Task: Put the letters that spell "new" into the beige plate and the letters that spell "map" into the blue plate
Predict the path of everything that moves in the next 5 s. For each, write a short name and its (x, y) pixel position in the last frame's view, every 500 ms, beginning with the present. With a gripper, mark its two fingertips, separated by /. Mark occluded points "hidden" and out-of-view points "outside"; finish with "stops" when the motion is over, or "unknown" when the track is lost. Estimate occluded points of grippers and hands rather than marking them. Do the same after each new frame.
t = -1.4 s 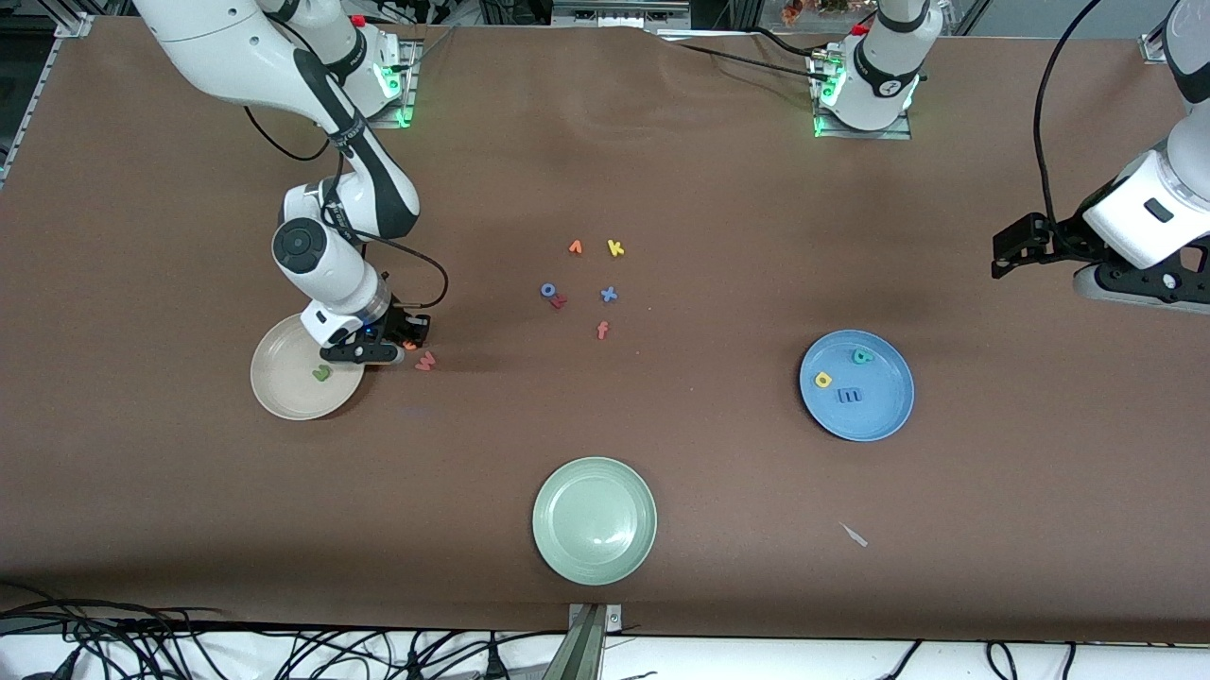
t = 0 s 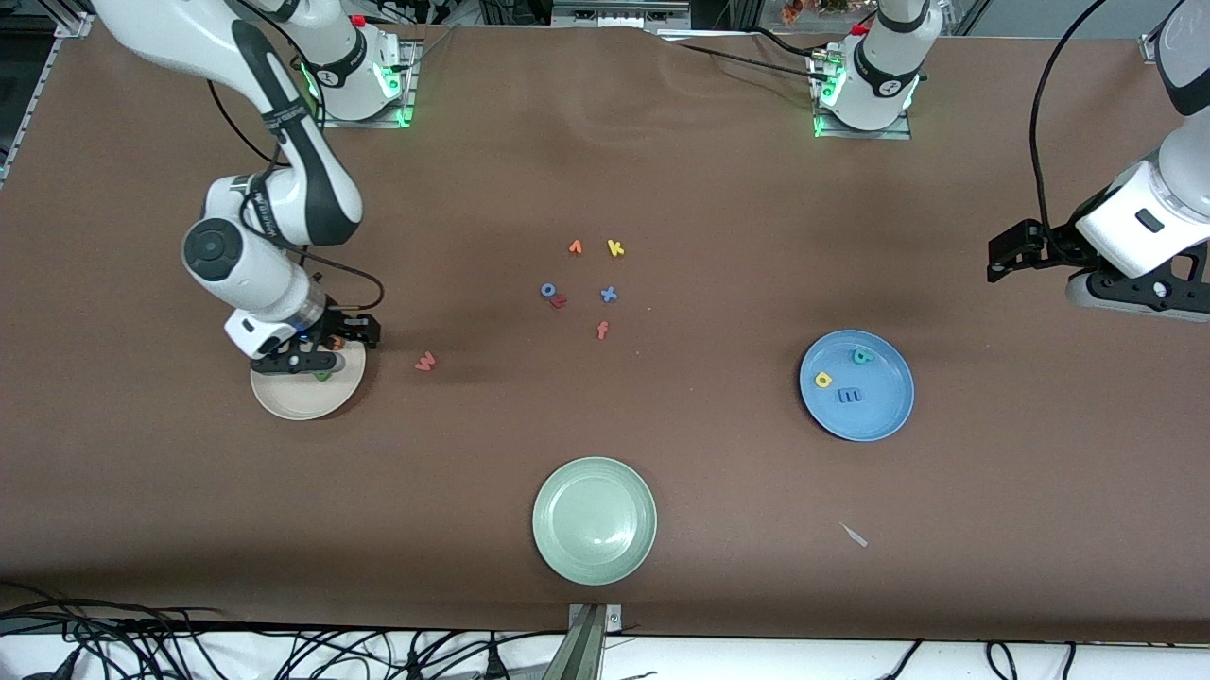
red letter w: (425, 361) (425, 361) (425, 361) (425, 361) hidden hidden (302, 348) stops
robot's left gripper: (992, 274)/(1067, 284) (1015, 278)/(1091, 286) (1014, 288)/(1089, 296) (1013, 289)/(1088, 297) (1009, 291)/(1084, 299) (1008, 292)/(1082, 300) stops
robot's right gripper: (331, 344)/(369, 342) (385, 359)/(421, 362) (412, 360)/(447, 364) (420, 364)/(438, 366) (387, 365)/(401, 365) (273, 354)/(288, 352) (253, 356)/(300, 350) (227, 338)/(286, 332) (161, 282)/(230, 275) (154, 278)/(224, 271) (122, 268)/(197, 262)

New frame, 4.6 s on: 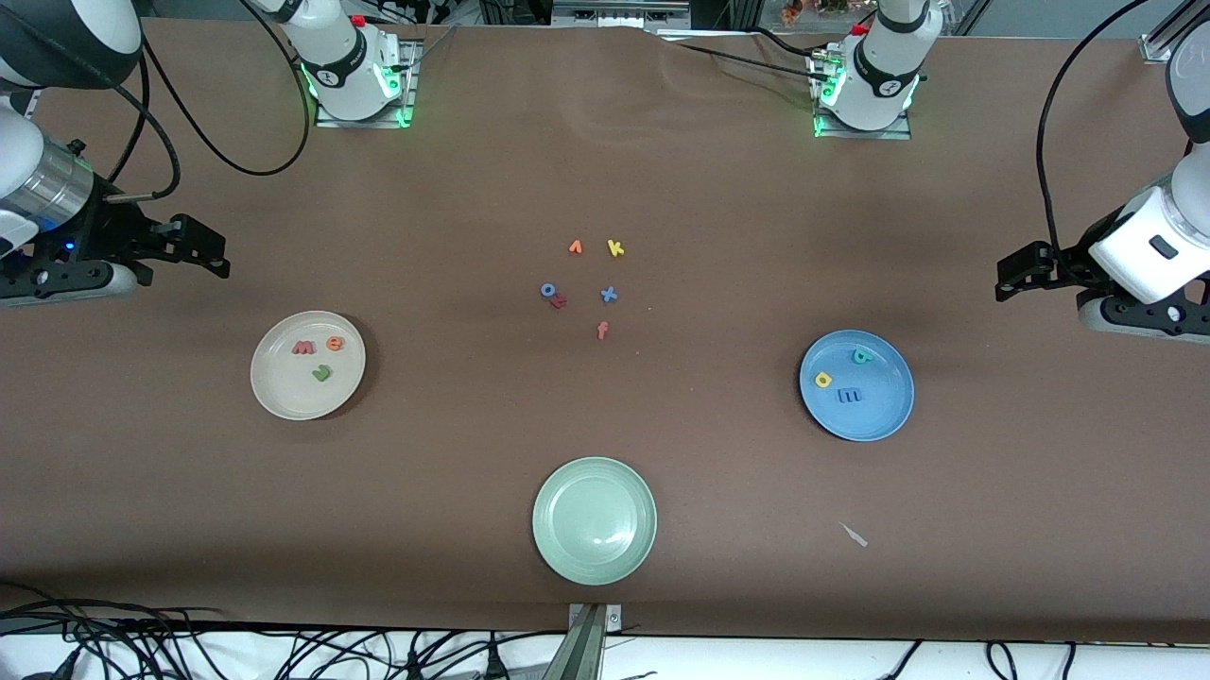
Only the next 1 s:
robot's right gripper: (152, 278)/(222, 271) (111, 267)/(189, 262) (106, 274)/(186, 269)

